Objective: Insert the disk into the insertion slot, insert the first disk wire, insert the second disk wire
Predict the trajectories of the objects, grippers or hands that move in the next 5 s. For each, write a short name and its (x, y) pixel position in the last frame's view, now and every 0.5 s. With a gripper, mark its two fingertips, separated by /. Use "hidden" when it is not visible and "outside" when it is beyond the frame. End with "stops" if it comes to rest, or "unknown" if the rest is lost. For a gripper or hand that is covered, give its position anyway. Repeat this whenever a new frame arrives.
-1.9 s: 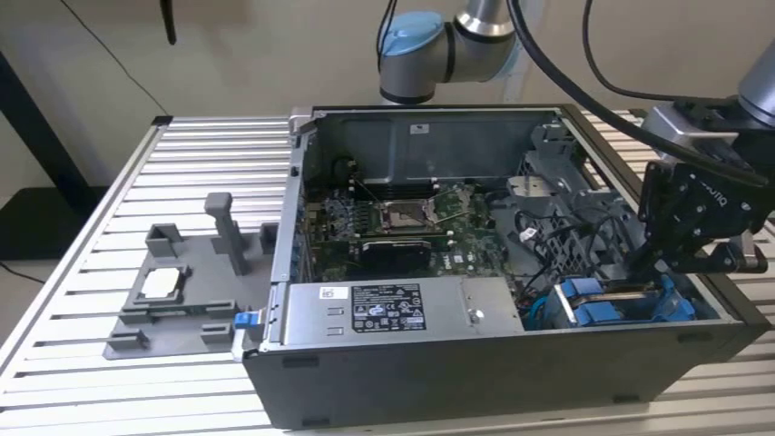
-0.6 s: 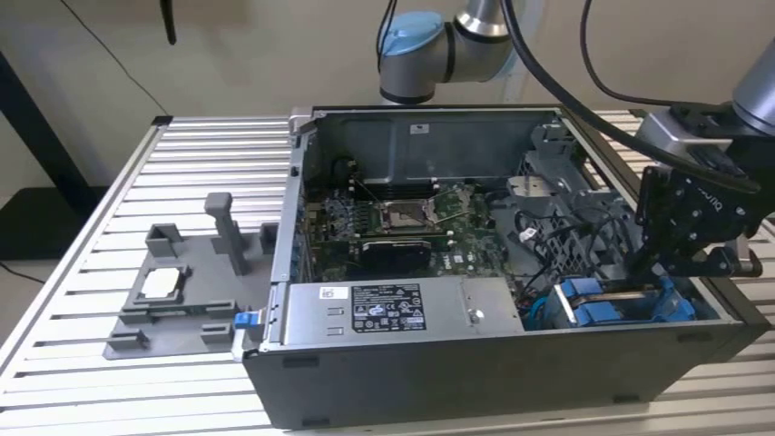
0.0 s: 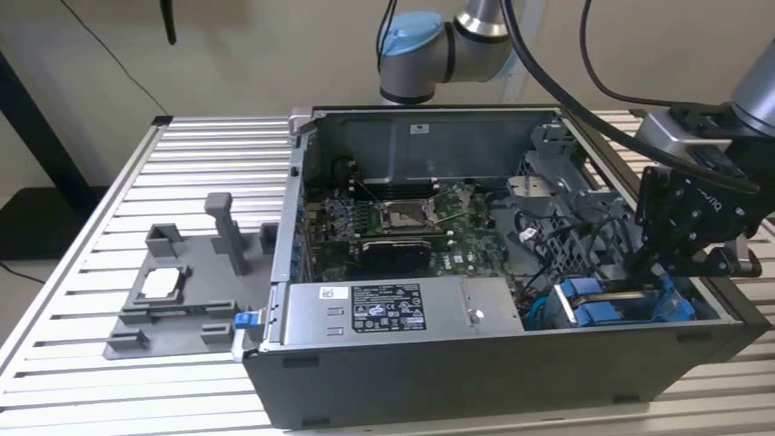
gripper: (633, 275)/(637, 282) (631, 272)/(639, 285) (634, 268)/(642, 282) (640, 260)/(648, 273) (646, 251)/(655, 264) (653, 241)/(662, 255) (657, 233)/(666, 247) (651, 223)/(660, 236) (644, 215)/(652, 227) (636, 213)/(644, 226) (625, 213)/(632, 226)

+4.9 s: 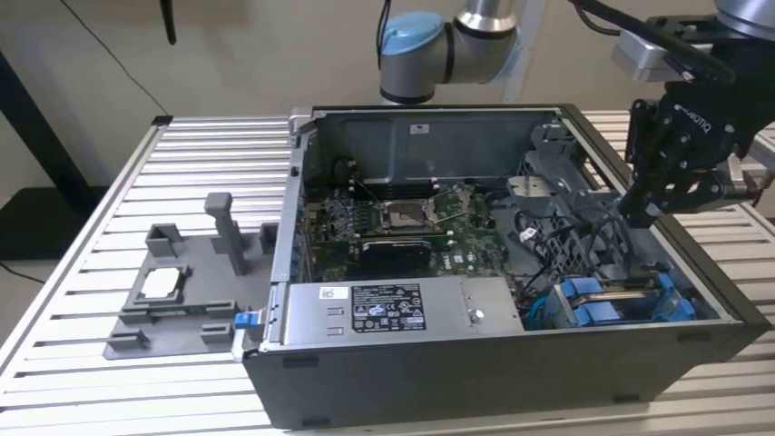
gripper: (627, 214)/(635, 226) (615, 213)/(622, 225) (604, 212)/(611, 224) (598, 211)/(605, 223) (598, 213)/(605, 224) (593, 211)/(600, 223) (589, 214)/(597, 225) (588, 217)/(597, 228) (582, 216)/(591, 226) (575, 216)/(583, 227) (573, 219)/(582, 229)

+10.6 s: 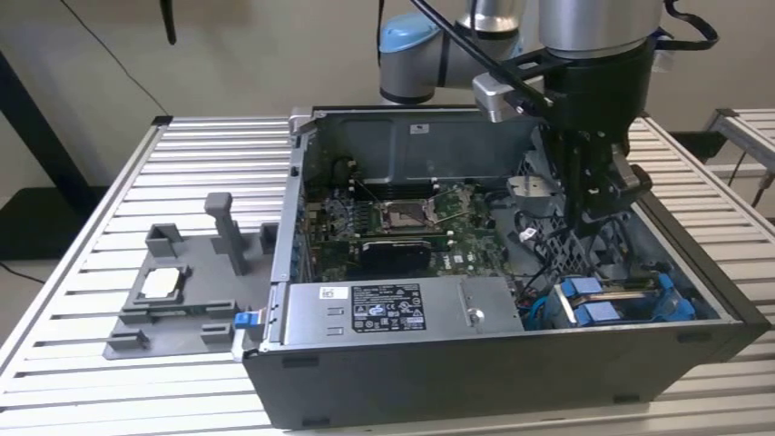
black disk cable with connector: (551, 243) (551, 243) (551, 243) (551, 243) (552, 243) (552, 244) (553, 244) (553, 244) (555, 247) (558, 252) (562, 257)
gripper: (574, 224)/(583, 234) (573, 224)/(582, 234) (570, 224)/(579, 234) (570, 224)/(579, 234) (571, 225)/(578, 234) (573, 227)/(576, 231) (573, 227)/(576, 231) (573, 228)/(576, 232) (577, 233)/(581, 236) (582, 240)/(585, 244) (588, 248)/(591, 252)

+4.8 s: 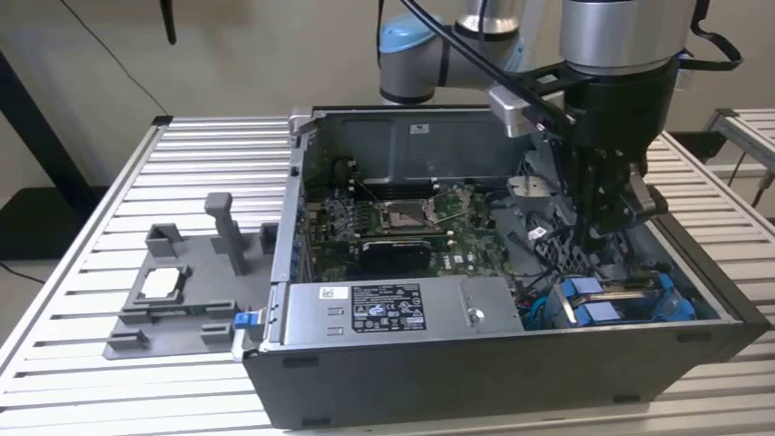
black disk cable with connector: (559, 254) (565, 261) (569, 265) (572, 266) (573, 268) stops
gripper: (585, 245)/(589, 249) (592, 250)/(596, 254) (600, 254)/(603, 258) (605, 256)/(609, 261) (609, 258)/(612, 262) (612, 260)/(616, 265) (614, 263)/(618, 267) (615, 264)/(619, 269) stops

